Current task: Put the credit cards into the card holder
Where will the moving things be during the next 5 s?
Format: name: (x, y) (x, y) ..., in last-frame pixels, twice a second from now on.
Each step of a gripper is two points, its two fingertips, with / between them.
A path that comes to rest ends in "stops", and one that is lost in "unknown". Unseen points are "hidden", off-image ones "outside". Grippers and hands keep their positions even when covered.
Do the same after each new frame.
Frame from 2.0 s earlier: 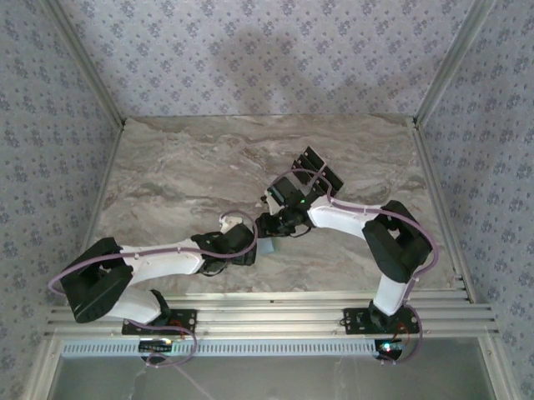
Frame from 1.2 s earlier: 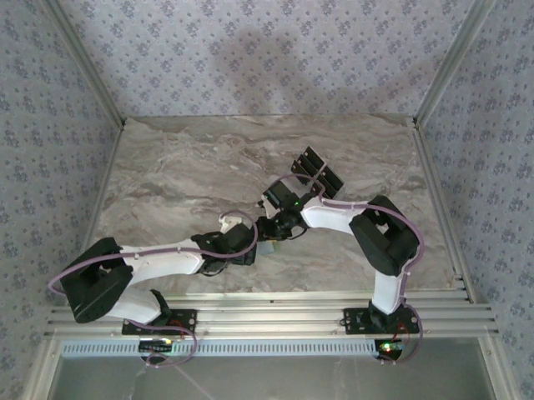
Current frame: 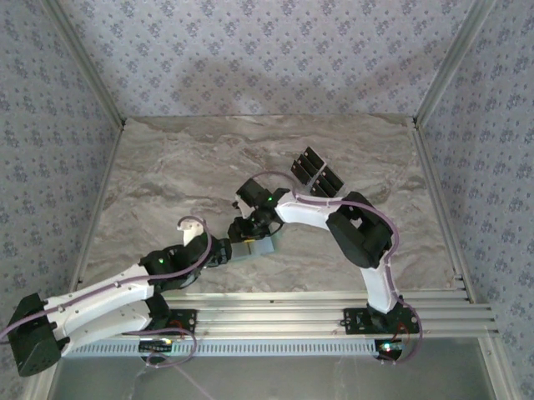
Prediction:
black credit card: (320, 191) hidden hidden hidden hidden hidden hidden hidden (301, 186) (279, 218) (265, 232)
robot's left gripper: (194, 247)/(223, 243) (190, 252)/(219, 245) (185, 250)/(215, 242) (188, 248)/(217, 242) (192, 243)/(221, 239) (192, 239)/(221, 239) (192, 238)/(221, 239) (200, 225)/(229, 224) (202, 226)/(232, 225) (212, 232)/(241, 234) (207, 237)/(236, 239)
robot's right gripper: (233, 241)/(243, 240) (259, 202)/(270, 201) (301, 189)/(314, 187) (309, 193)/(321, 189) (314, 192)/(324, 188) (316, 193)/(323, 191) (317, 193)/(319, 193) (317, 189)/(318, 189) (306, 178)/(307, 178) (280, 222)/(281, 222) (269, 228)/(269, 229)

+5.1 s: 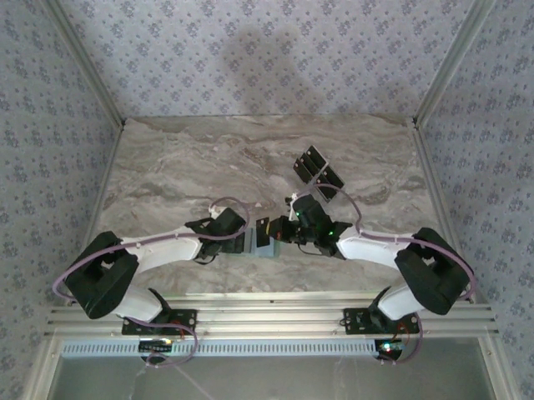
black credit card: (263, 233) (259, 234) (258, 235) (257, 237) (254, 238) (252, 237) (254, 238) stops
robot's right gripper: (268, 229)/(268, 229) (264, 232)/(265, 232) (264, 233)/(264, 233) (262, 234)/(262, 234) (260, 236)/(260, 236) (257, 233)/(257, 234) (261, 237)/(261, 237) (261, 236)/(261, 236) (259, 236)/(259, 236) (258, 237)/(258, 237) (259, 241)/(260, 241)

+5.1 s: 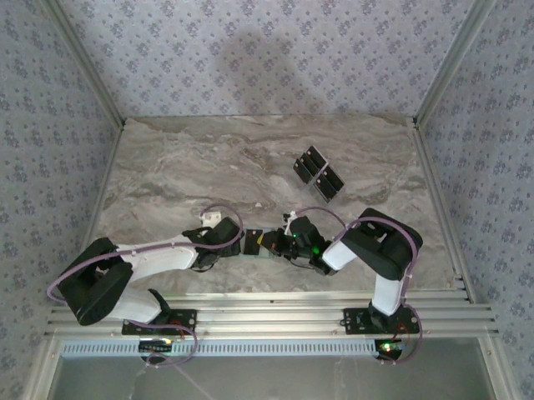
robot's left gripper: (201, 244)/(230, 241) (201, 244)/(230, 241) (201, 244)/(230, 241) (193, 249)/(223, 246) (189, 248)/(219, 244) (194, 245)/(224, 243) (198, 244)/(227, 242) (199, 244)/(229, 242) (200, 244)/(230, 242) (200, 244)/(229, 242) (201, 239)/(231, 237)
robot's right gripper: (259, 241)/(260, 241) (257, 240)/(257, 240) (251, 239)/(252, 239) (247, 235)/(254, 241) (257, 232)/(266, 237) (266, 233)/(271, 234) (268, 240)/(269, 240) (262, 241)/(263, 241) (257, 241)/(258, 241) (257, 240)/(258, 241) (261, 230)/(269, 231)

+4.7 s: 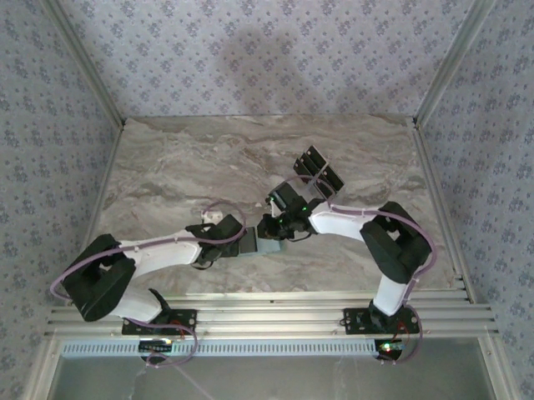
robot's left gripper: (199, 244)/(228, 242) (205, 236)/(235, 235) (207, 240)/(237, 240) (205, 239)/(235, 239) (213, 232)/(241, 229) (225, 234)/(252, 231) (230, 235)/(256, 232) (239, 230)/(265, 228) (267, 221)/(293, 221) (289, 219)/(313, 219) (250, 206)/(277, 204)
robot's right gripper: (259, 235)/(262, 236) (267, 229)/(277, 230) (270, 232)/(280, 232) (268, 232)/(278, 232) (283, 223)/(295, 223) (293, 233)/(294, 233) (291, 233)/(291, 233) (290, 234)/(291, 234) (291, 233)/(295, 233) (306, 228)/(316, 230) (307, 233)/(315, 235)

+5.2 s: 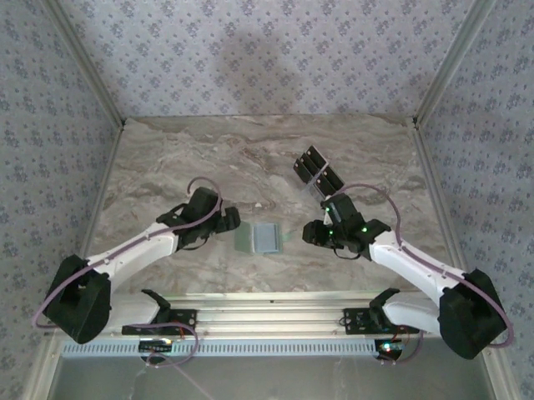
green card holder: (258, 238) (258, 238) (261, 238) (269, 238) stops
robot's left gripper: (206, 224)/(234, 216) (218, 231)/(243, 225) (249, 219)/(274, 216) (263, 227)/(288, 224) (264, 228)/(289, 224) (262, 228)/(288, 223) (260, 228)/(286, 223) (254, 221)/(281, 215) (247, 203)/(275, 196) (227, 233)/(254, 233) (238, 242)/(265, 244)
robot's right gripper: (305, 235)/(314, 237) (302, 236)/(312, 238) (301, 234)/(311, 236) (298, 243)/(302, 243) (285, 248)/(286, 248) (278, 247)/(279, 247) stops

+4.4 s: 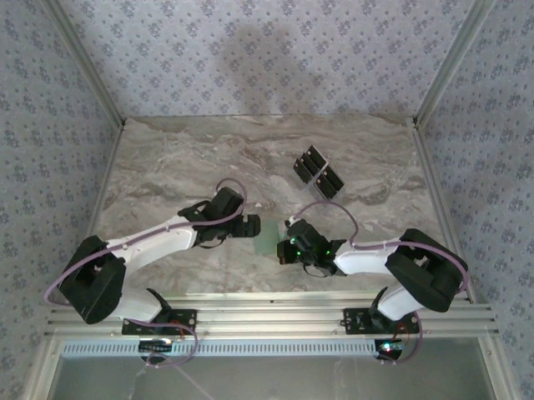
robot's left gripper: (226, 226)/(254, 225) (238, 240)/(265, 243) (235, 242)/(262, 245) stops
robot's right gripper: (279, 250)/(279, 249) (278, 250)/(279, 249) (278, 250)/(278, 250) (289, 223)/(297, 223) (287, 231)/(296, 232) (284, 230)/(291, 231) (286, 229)/(291, 229) (289, 229)/(289, 229) (276, 228)/(277, 228) (270, 232)/(271, 232) (269, 231)/(270, 231)

